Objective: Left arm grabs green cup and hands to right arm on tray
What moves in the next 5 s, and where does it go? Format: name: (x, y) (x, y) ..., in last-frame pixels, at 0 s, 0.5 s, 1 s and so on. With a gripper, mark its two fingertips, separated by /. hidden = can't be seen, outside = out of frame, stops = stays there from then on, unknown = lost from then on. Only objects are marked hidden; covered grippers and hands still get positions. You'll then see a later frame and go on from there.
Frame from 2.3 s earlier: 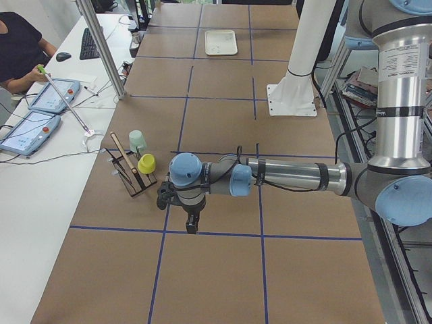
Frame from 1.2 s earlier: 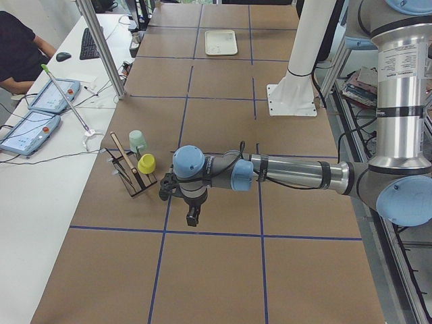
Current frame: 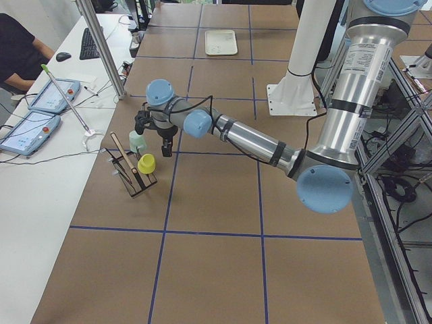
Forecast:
pale green cup: (137, 140) (137, 140) (137, 140) (137, 140) (136, 140) (142, 134) (161, 115) (180, 95) (192, 84) hidden hidden
robot's left gripper: (169, 155)/(172, 136) (152, 139)/(154, 124) (137, 139)/(139, 126) (134, 140)/(136, 127) (136, 145)/(138, 133) (134, 141)/(136, 132) (135, 119)/(139, 110) (175, 102)/(175, 91) (207, 82)/(204, 70) (221, 61)/(218, 48) (234, 56)/(230, 45)
robot's right gripper: (232, 4)/outside (232, 4)/outside (232, 5)/(230, 0) (231, 5)/(230, 0) (231, 5)/(230, 0) (231, 5)/(229, 0) (231, 6)/(229, 1) (224, 16)/(223, 14) (220, 24)/(219, 26) (228, 24)/(228, 33) (239, 20)/(239, 34)

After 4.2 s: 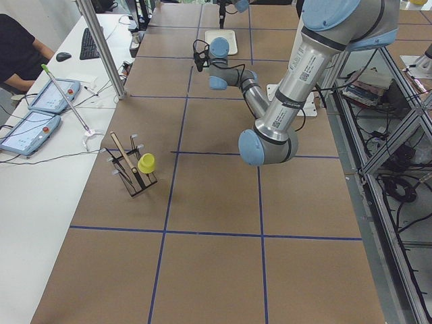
pale green cup: hidden hidden (240, 43) (240, 42) (241, 39) (242, 38) (243, 39) (241, 39) (234, 37) (224, 35) (208, 32)
robot's left gripper: (215, 71)/(212, 59) (226, 58)/(223, 46) (239, 53)/(235, 42) (245, 50)/(240, 40) (246, 47)/(241, 37) (244, 45)/(239, 35) (243, 45)/(239, 35) (235, 52)/(229, 40) (229, 56)/(222, 42) (207, 64)/(201, 49) (199, 82)/(195, 65)
robot's right gripper: (222, 25)/(222, 29) (234, 22)/(234, 33) (241, 21)/(241, 35) (242, 21)/(242, 37) (241, 25)/(242, 40) (243, 29)/(243, 41) (243, 34)/(243, 38) (244, 34)/(244, 35) (243, 33)/(243, 34) (221, 30)/(221, 30) (205, 30)/(205, 30)

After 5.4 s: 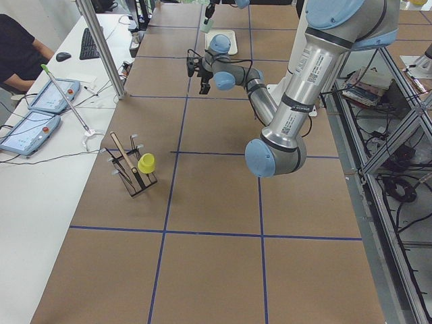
pale green cup: (207, 25) hidden hidden hidden hidden hidden hidden (222, 36) stops
robot's left gripper: (201, 93)/(199, 78) (201, 104)/(203, 92) (205, 106)/(207, 94) (206, 106)/(209, 94) (207, 106)/(209, 94) (207, 106)/(209, 94) (207, 107)/(209, 95) (209, 118)/(214, 106) (208, 144)/(216, 129) (211, 191)/(220, 171) (215, 217)/(222, 195)
robot's right gripper: (206, 24)/(206, 24) (219, 25)/(219, 25) (224, 32)/(224, 32) (223, 37)/(222, 37) (222, 38)/(222, 37) (222, 38)/(222, 38) (222, 37)/(221, 32) (222, 15)/(221, 8) (226, 4)/outside (231, 1)/outside (231, 1)/outside

